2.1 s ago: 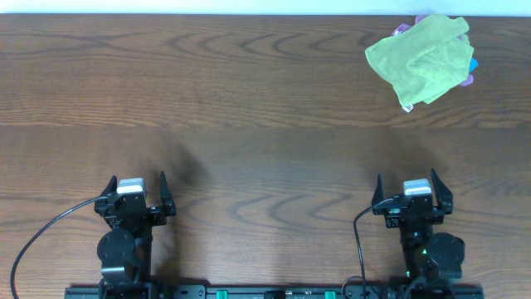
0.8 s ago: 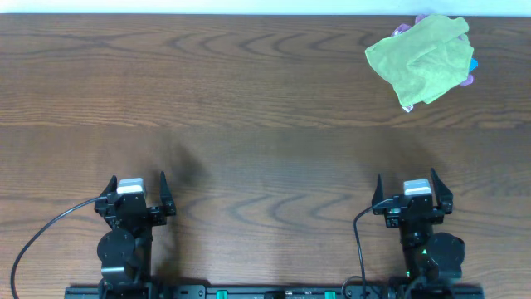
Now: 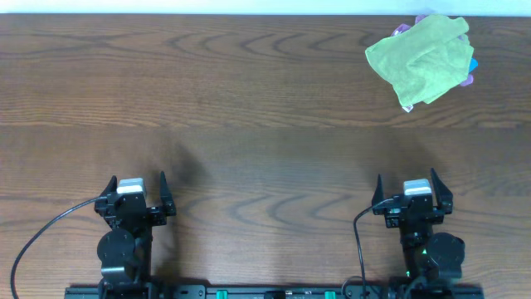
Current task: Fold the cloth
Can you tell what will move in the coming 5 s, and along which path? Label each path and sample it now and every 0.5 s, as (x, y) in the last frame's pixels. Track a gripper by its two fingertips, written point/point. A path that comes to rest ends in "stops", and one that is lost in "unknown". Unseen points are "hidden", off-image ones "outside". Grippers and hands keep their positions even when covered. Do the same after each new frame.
green cloth with white tag: (423, 59) (423, 59) (423, 59) (423, 59) (423, 59) (423, 60) (422, 58) (423, 57) (412, 58) (416, 73) (424, 66)
purple cloth: (432, 55) (432, 55) (432, 55) (432, 55) (432, 55) (432, 55) (432, 55) (433, 59) (420, 82) (415, 83) (413, 85)
robot's right gripper: (381, 176)/(429, 170) (378, 167)/(429, 159) (399, 111)/(455, 105) (402, 34)/(450, 30) (411, 47)/(451, 48) (414, 70)/(438, 72) (424, 64)/(429, 65) (432, 47)/(432, 47) (433, 39)/(433, 39) (443, 46)/(443, 46) (441, 38)/(441, 38)

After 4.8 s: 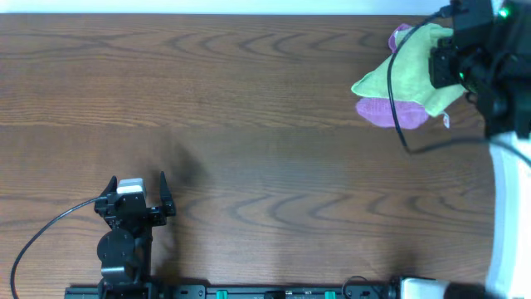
green cloth with white tag: (414, 72) (435, 58) (435, 57) (421, 74) (408, 90) (397, 102) (394, 95) (391, 88) (386, 86) (370, 104) (354, 123)
purple cloth: (402, 98) (426, 70) (428, 71) (423, 78) (418, 86) (414, 92) (411, 93) (409, 93) stops
robot's right gripper: (439, 42)/(439, 42) (467, 30)/(467, 30) (469, 31)/(469, 31) (455, 32)/(466, 30) (435, 52)/(448, 50) (406, 79)/(423, 77) (395, 80)/(400, 79) (390, 62)/(390, 62) (382, 32)/(382, 32) (342, 34)/(342, 34) (356, 64)/(356, 64)

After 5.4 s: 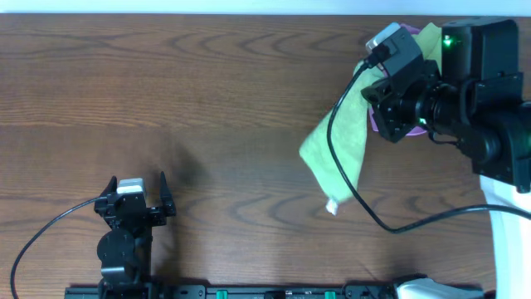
green cloth with white tag: (342, 138) (331, 126) (321, 133) (331, 155) (341, 172) (322, 164) (287, 163) (264, 162) stops
robot's right gripper: (363, 94)/(363, 94) (349, 102)/(349, 102) (334, 102)/(334, 102) (348, 114)/(348, 114) (366, 150)/(366, 150) (324, 131)/(324, 131) (264, 134)/(264, 134) (261, 145)/(284, 115) (272, 141)/(300, 111) (275, 146)/(303, 117) (283, 162)/(310, 134)

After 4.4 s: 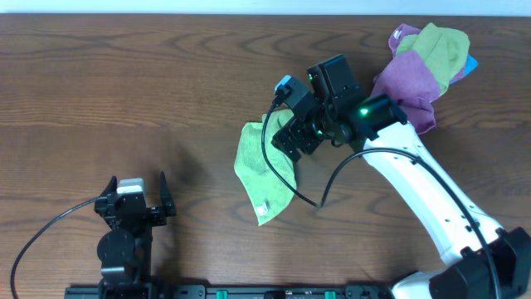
green cloth with white tag: (267, 160) (267, 160) (267, 160) (267, 160) (267, 160) (267, 160) (267, 160) (267, 160) (267, 160) (267, 159) (277, 145)
robot's right gripper: (274, 144)/(301, 114) (282, 162)/(310, 134) (271, 139)/(299, 109) (297, 118)/(330, 84) (345, 139)/(385, 113) (337, 173)/(377, 155) (304, 151)/(324, 144) (293, 138)/(310, 133) (299, 125)/(315, 122) (296, 120)/(300, 120) (297, 81)/(297, 81)

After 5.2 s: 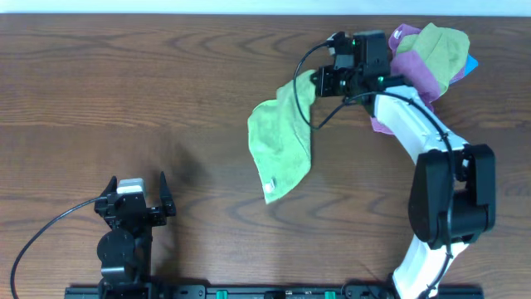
green cloth with white tag: (283, 136) (295, 132) stops
robot's left gripper: (117, 179)/(161, 175) (117, 179)/(161, 175) (117, 179)/(161, 175) (116, 178)/(161, 174) (185, 171)/(219, 198) (208, 183)/(233, 225) (193, 130)/(221, 159) (253, 80)/(277, 101) (266, 66)/(292, 86) (272, 88)/(297, 107) (287, 105)/(287, 106)
robot's right gripper: (314, 78)/(314, 78) (308, 85)/(336, 80) (275, 97)/(275, 97) (281, 103)/(282, 103) (299, 146)/(336, 121) (333, 197)/(372, 164) (331, 197)/(371, 170) (360, 180)/(411, 169) (371, 188)/(420, 190) (391, 214)/(442, 224) (381, 212)/(430, 222)

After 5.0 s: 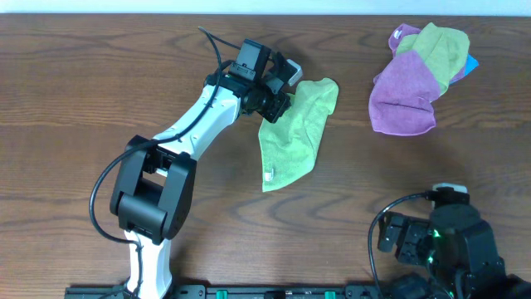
green cloth with white tag: (295, 132) (295, 132) (295, 132) (290, 127) (279, 118) (257, 108) stops
robot's left gripper: (287, 105)/(287, 106) (288, 105)/(289, 106) (282, 99)/(282, 99) (269, 92)/(270, 92) (231, 85)/(231, 85) (193, 75)/(193, 75) (202, 77)/(203, 77) (210, 81)/(211, 81) stops
robot's right gripper: (381, 212)/(430, 222) (378, 213)/(426, 222) (378, 213)/(424, 222) (376, 214)/(421, 222) (365, 201)/(408, 207) (333, 171)/(370, 167) (314, 124)/(340, 119) (301, 114)/(321, 110) (300, 86)/(317, 82) (300, 92)/(314, 89) (304, 89)/(305, 89)

